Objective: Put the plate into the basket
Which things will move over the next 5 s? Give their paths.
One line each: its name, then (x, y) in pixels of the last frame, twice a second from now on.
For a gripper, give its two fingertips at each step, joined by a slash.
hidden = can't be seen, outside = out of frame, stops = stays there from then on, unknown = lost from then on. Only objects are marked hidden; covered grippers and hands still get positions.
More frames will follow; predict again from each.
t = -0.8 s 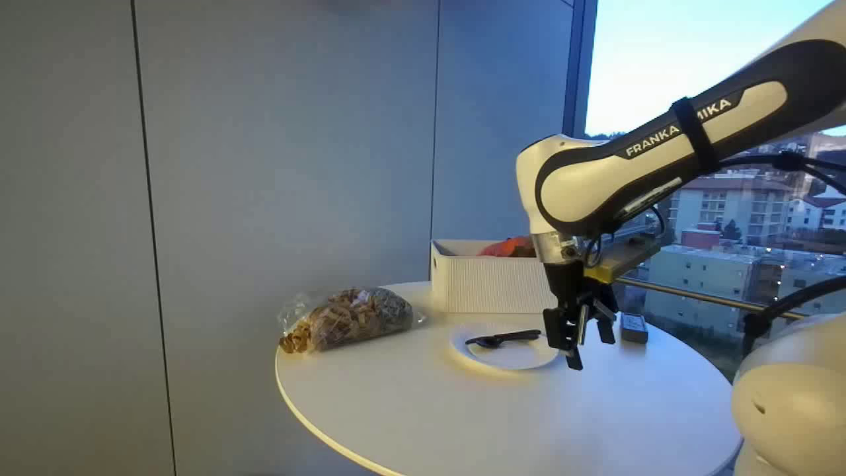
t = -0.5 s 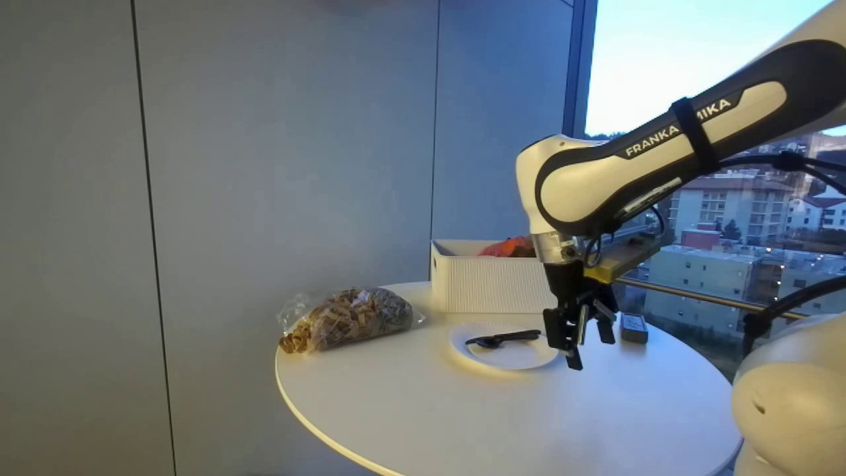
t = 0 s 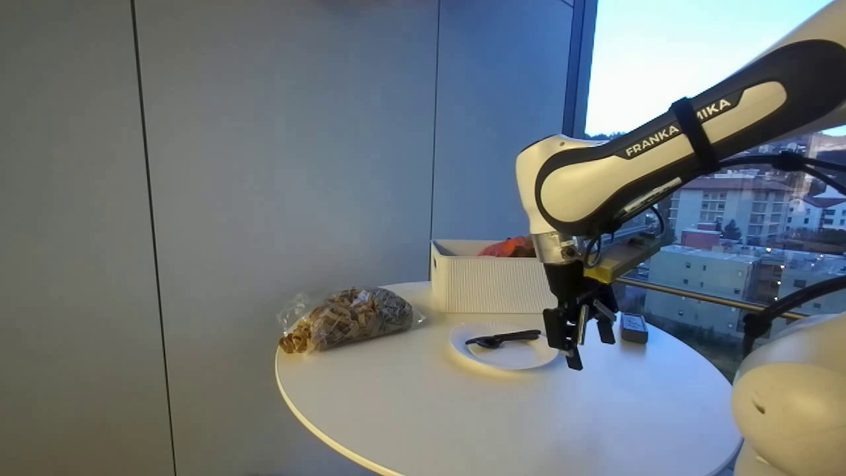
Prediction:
white plate: (504, 348) (504, 348) (504, 348) (504, 348) (504, 348) (503, 348) (500, 348) (490, 346) (473, 340) (463, 337) (452, 326)
black plastic spoon: (504, 340) (504, 340) (504, 340) (504, 340) (504, 340) (503, 340) (500, 340) (492, 339) (475, 335) (465, 332) (450, 325)
black plastic knife: (504, 337) (504, 337) (504, 337) (504, 337) (504, 337) (503, 337) (499, 337) (490, 336) (475, 332) (466, 328) (455, 318)
gripper: (606, 341)/(577, 366) (607, 341)/(577, 365) (602, 333)/(573, 345) (605, 333)/(575, 334) (606, 336)/(577, 337) (575, 337)/(546, 336) (563, 369)/(535, 360) (530, 361)/(515, 340) (521, 359)/(513, 347) (506, 352)/(504, 351) (494, 346)/(492, 344)

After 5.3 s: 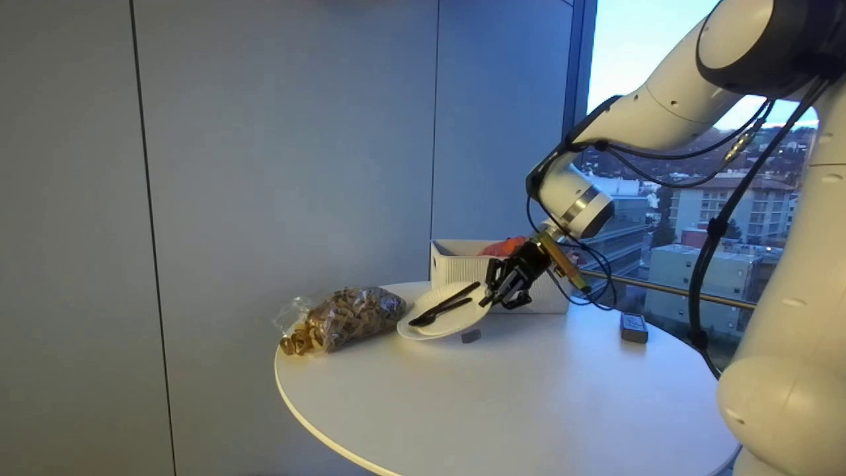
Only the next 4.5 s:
white plate: (444, 311) (463, 295) (470, 274) (476, 254) (476, 205) (494, 201) (511, 200) (518, 212) (492, 258) (492, 258)
black plastic spoon: (438, 313) (372, 344) (365, 348) stops
black plastic knife: (446, 303) (436, 299) (432, 278) (437, 253) (438, 209) (460, 280) (478, 341) stops
gripper: (485, 312)/(483, 310) (507, 299)/(505, 296) (518, 285)/(517, 283) (525, 271)/(524, 268) (514, 217)/(513, 214) (516, 200)/(516, 197) (536, 213)/(535, 211) (533, 220)/(531, 218) (521, 239)/(508, 226) (543, 246)/(513, 230)

